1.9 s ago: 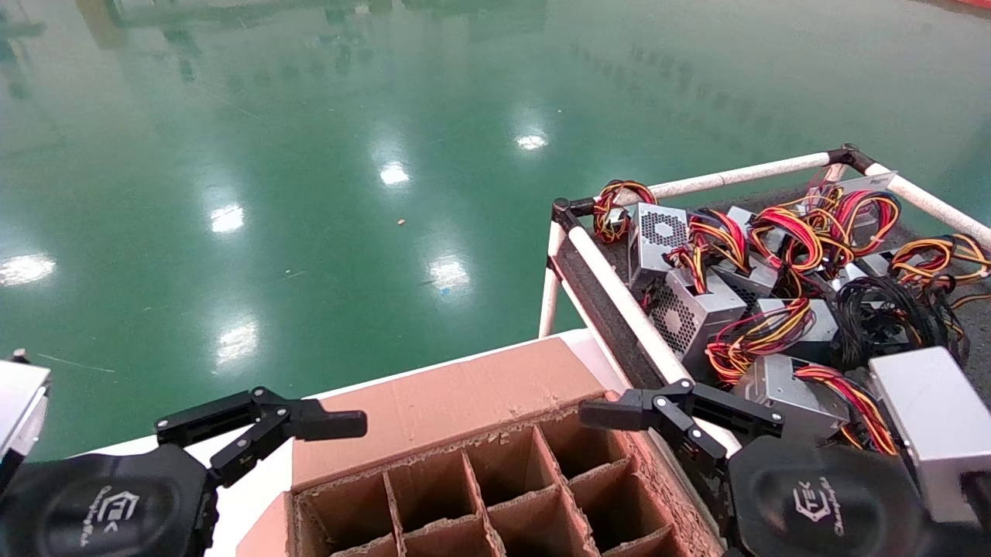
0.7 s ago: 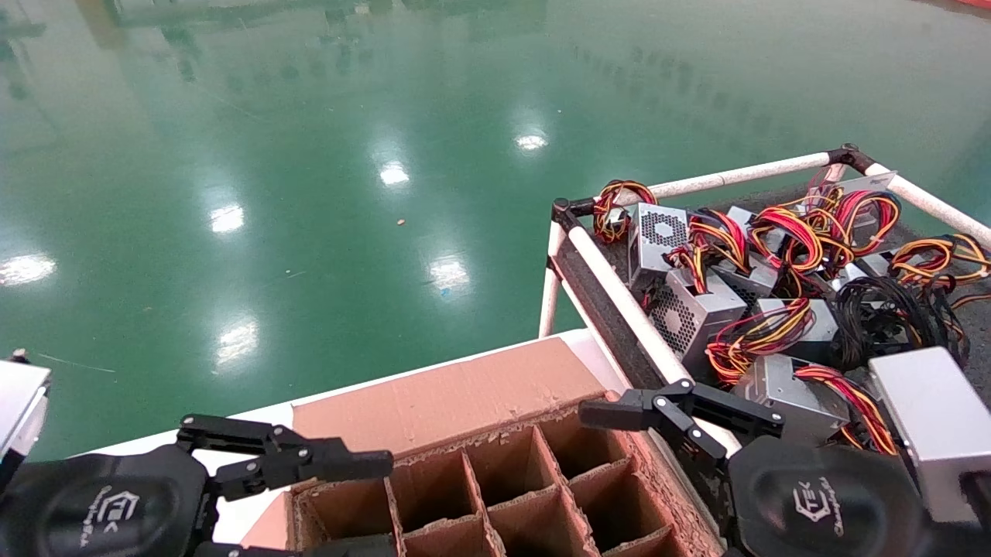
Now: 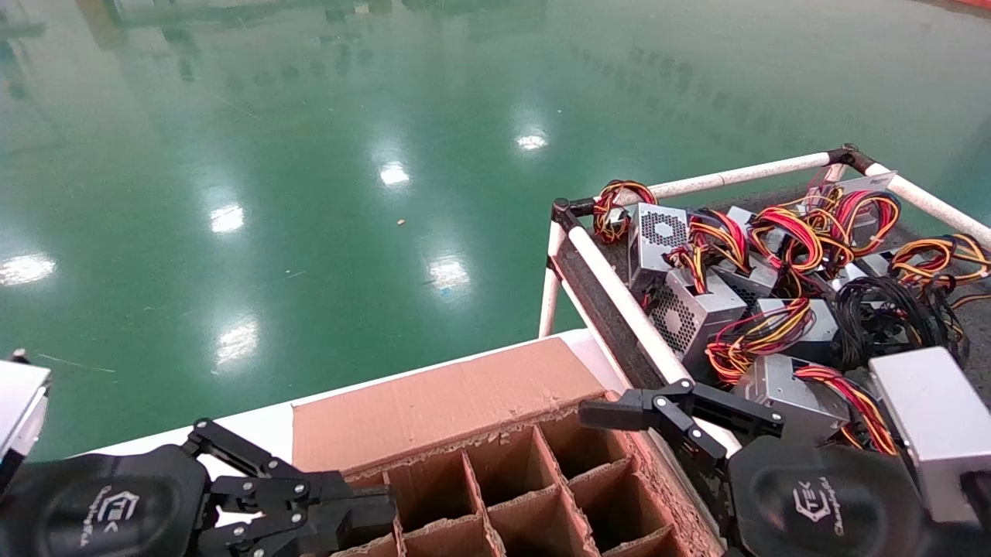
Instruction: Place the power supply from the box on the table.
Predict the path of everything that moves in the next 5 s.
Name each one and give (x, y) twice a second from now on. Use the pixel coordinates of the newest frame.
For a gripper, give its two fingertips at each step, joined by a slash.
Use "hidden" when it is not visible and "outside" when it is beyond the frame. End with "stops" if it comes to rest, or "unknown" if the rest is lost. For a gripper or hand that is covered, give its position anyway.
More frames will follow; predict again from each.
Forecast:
left gripper: (393, 497)/(393, 515) (393, 486)/(394, 522) (388, 461)/(388, 544) (380, 442)/(379, 555) (373, 433)/(372, 555) (367, 424)/(364, 555) stops
right gripper: (581, 413)/(592, 555) (586, 462)/(594, 555) (558, 518)/(570, 555) (527, 546)/(545, 555) (509, 551)/(530, 555) (491, 555)/(514, 555) (483, 555)/(504, 555) (477, 555)/(496, 555) (473, 555)/(489, 555) stops

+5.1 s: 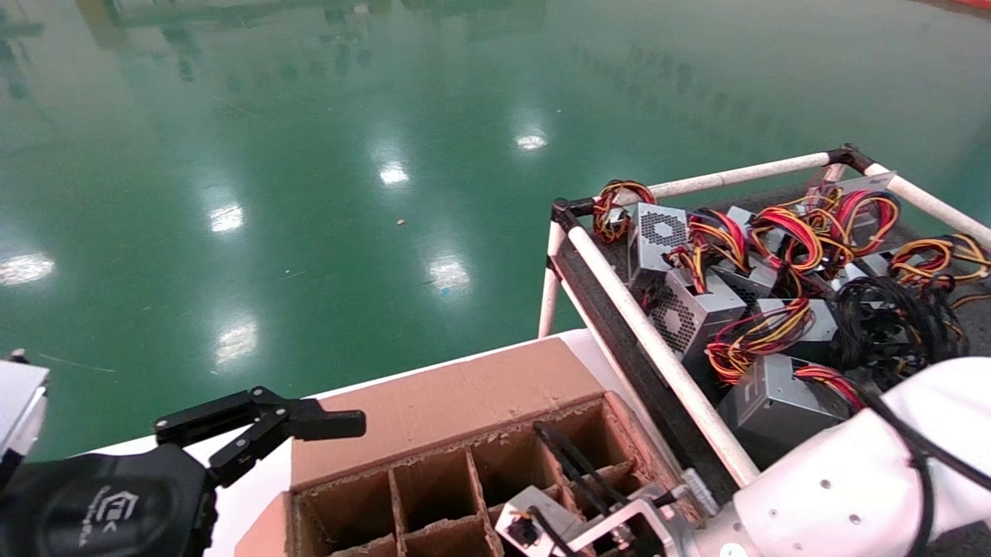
grey power supply with coloured cables: hidden hidden (475, 540) (521, 411) (705, 192) (929, 141) (972, 170) hidden hidden hidden (980, 330)
cardboard box with dividers: (472, 480) (472, 479) (474, 472) (483, 463) stops
right gripper: (480, 555)/(486, 555) (478, 555)/(484, 555) (484, 521)/(488, 528) (548, 280)/(550, 297) (686, 71)/(687, 90) outside outside outside outside outside outside

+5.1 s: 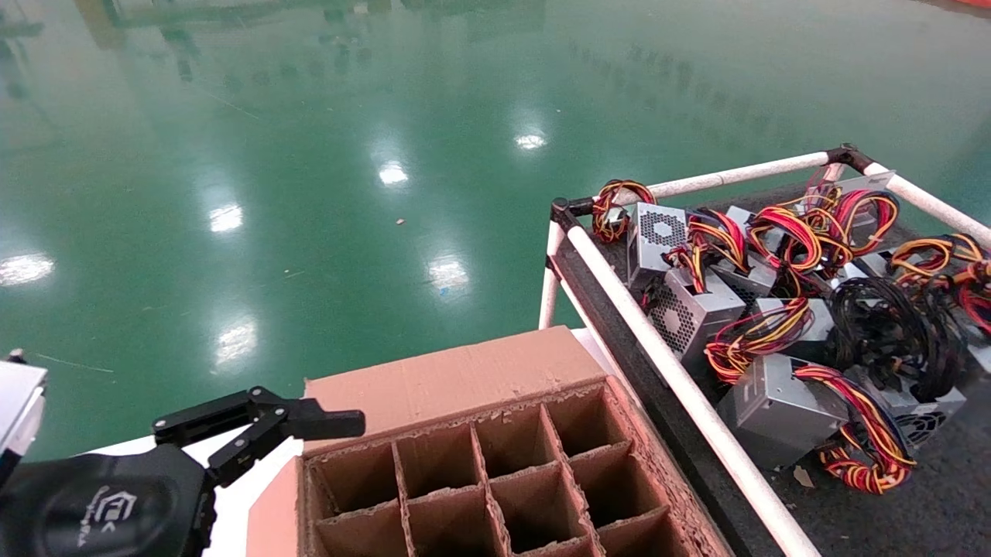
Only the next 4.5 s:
right gripper: outside outside outside outside (822, 210)/(822, 223) (767, 243)/(753, 275) (708, 282)/(683, 342) (632, 345)/(609, 466) (567, 433)/(573, 555) (576, 416)/(587, 555)

